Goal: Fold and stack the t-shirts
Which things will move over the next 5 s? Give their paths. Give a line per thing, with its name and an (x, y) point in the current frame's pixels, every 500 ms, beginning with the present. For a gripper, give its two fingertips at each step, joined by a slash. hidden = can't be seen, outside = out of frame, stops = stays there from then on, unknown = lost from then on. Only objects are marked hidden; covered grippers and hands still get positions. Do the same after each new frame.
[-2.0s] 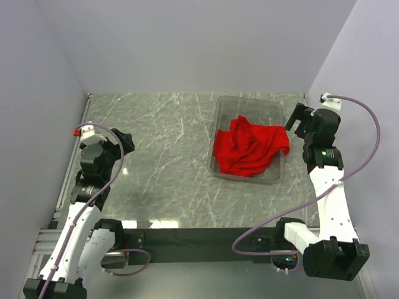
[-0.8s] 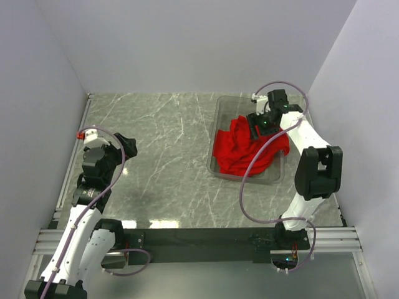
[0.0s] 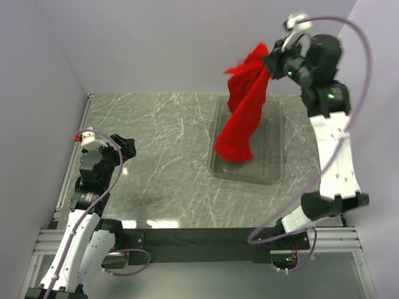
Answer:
red t-shirt: (244, 107) (244, 78) (195, 98) (177, 108) (181, 140) (180, 147) (180, 154) (180, 158) stops
clear plastic bin: (247, 140) (247, 140) (247, 140) (247, 140) (247, 140) (247, 140) (247, 140) (250, 140) (263, 136) (280, 125) (283, 125)
robot's left gripper: (113, 148)/(131, 139) (110, 148)/(129, 140) (104, 151)/(122, 142) (98, 154)/(118, 144) (98, 154)/(118, 144) (130, 138)/(147, 135) (154, 141)/(169, 139) (148, 140)/(163, 138) (145, 146)/(161, 143) stops
robot's right gripper: (262, 57)/(262, 57) (244, 3)/(244, 3) (199, 7)/(199, 7) (170, 49)/(170, 49) (166, 106)/(176, 95) (214, 117)/(227, 99) (272, 143)/(292, 142) (276, 147)/(289, 148) (293, 135)/(296, 135) (310, 121)/(318, 120) (293, 120)/(309, 117)

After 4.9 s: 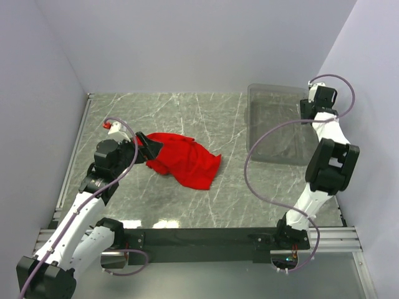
clear plastic bin: (283, 125) (283, 125) (284, 124) (295, 122) stops
robot's left gripper: (146, 147)/(161, 144) (141, 149)/(157, 145) (136, 150)/(153, 146) (137, 153)/(153, 149) (141, 161)/(156, 155) (142, 170)/(154, 160) (152, 178)/(159, 168) (156, 171)/(158, 168) (150, 157)/(150, 157) (150, 171)/(155, 165) (151, 174)/(159, 166)
robot's right gripper: (306, 119)/(323, 117) (237, 131)/(253, 127) (245, 138)/(256, 137) (263, 139)/(275, 137) (240, 138)/(251, 121) (211, 174)/(212, 159) (207, 187)/(209, 174) (207, 186)/(210, 173) (208, 183)/(215, 173) (209, 175)/(220, 170) (214, 165)/(214, 165)

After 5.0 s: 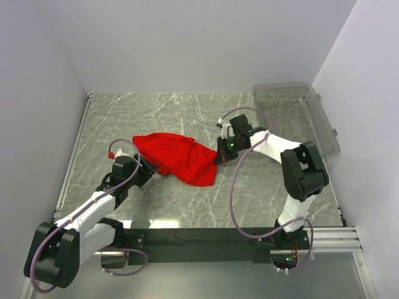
red t-shirt: (179, 157) (183, 149) (184, 146) (185, 146) (183, 141) (176, 136) (167, 129) (165, 126) (165, 125) (173, 133) (175, 144)
robot's left gripper: (151, 175)/(159, 166) (152, 178)/(161, 170) (160, 172)/(168, 164) (166, 165)/(167, 165) (128, 151)/(128, 151) (108, 141)/(109, 141) (97, 129)/(97, 129) (89, 124)/(90, 124) (83, 122)/(84, 121) (80, 122)/(80, 122) (107, 138)/(108, 137)
robot's right gripper: (215, 163)/(215, 163) (227, 125)/(227, 125) (227, 124)/(227, 124) (228, 124)/(228, 124) (242, 113)/(242, 113) (243, 102)/(243, 102) (245, 88)/(245, 88) (244, 86)/(244, 86) (246, 81)/(246, 81) (247, 76)/(247, 76) (237, 102)/(237, 102)

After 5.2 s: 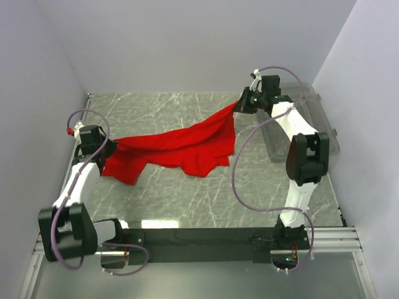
robot's left gripper: (114, 143)/(115, 143) (109, 129)/(116, 118) (99, 139)/(110, 128) (98, 155)/(110, 142) (109, 159)/(120, 148) (126, 163)/(133, 152) (139, 159)/(142, 146) (156, 164)/(158, 149) (155, 160)/(157, 146) (144, 162)/(154, 154) (147, 157)/(161, 162)
robot's right gripper: (233, 109)/(233, 109) (223, 108)/(229, 104) (196, 165)/(197, 154) (189, 176)/(190, 165) (190, 172)/(190, 172) (181, 124)/(181, 124) (178, 130)/(178, 130) (178, 136)/(178, 136) stops

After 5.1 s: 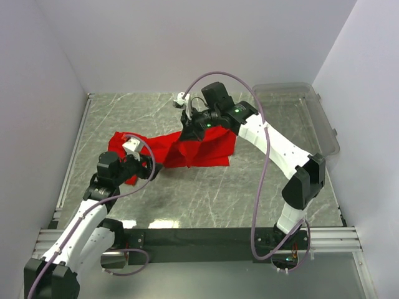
red t-shirt: (174, 148) (174, 148) (174, 147) (174, 147) (174, 148) (175, 148) (176, 149) (176, 150) (175, 150) (175, 141) (175, 129)
robot's left gripper: (149, 157)/(162, 165) (156, 160)/(166, 168) (164, 159)/(165, 160) (163, 157)/(163, 157) (168, 162)/(168, 162) (163, 157)/(163, 157) (134, 150)/(134, 150) (133, 152)/(133, 152) (133, 151)/(133, 151) (125, 140)/(125, 140) (112, 91)/(112, 91)
robot's right gripper: (179, 139)/(179, 139) (178, 136)/(178, 136) (178, 135)/(178, 135) (169, 120)/(169, 120) (180, 121)/(188, 116) (210, 131)/(216, 122) (230, 133)/(233, 121) (236, 141)/(236, 129) (235, 136)/(235, 126) (232, 109)/(232, 109) (251, 61)/(251, 61)

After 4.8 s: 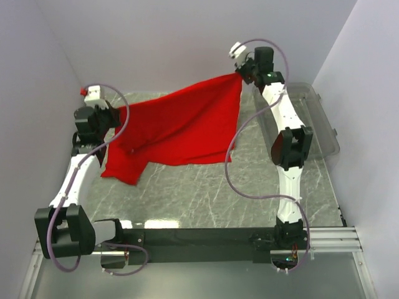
red t-shirt: (176, 128) (173, 130) (183, 158) (182, 166) (183, 171) (183, 175) (183, 176) (183, 175) (183, 171) (183, 149) (183, 150)
robot's left gripper: (118, 110)/(118, 110) (111, 113)/(111, 113) (133, 166)/(133, 166) (142, 195)/(142, 195) (141, 211)/(141, 210) (127, 198)/(139, 189) (121, 170)/(131, 157) (117, 158)/(128, 148) (126, 143)/(126, 143) (121, 118)/(124, 116) (112, 132)/(122, 123)
robot's right gripper: (242, 71)/(242, 71) (253, 95)/(253, 95) (249, 185)/(249, 185) (256, 191)/(256, 191) (260, 195)/(260, 194) (250, 162)/(253, 151) (227, 128)/(235, 122) (228, 128)/(234, 124) (230, 124)/(230, 124) (234, 101)/(238, 99) (239, 131)/(245, 117)

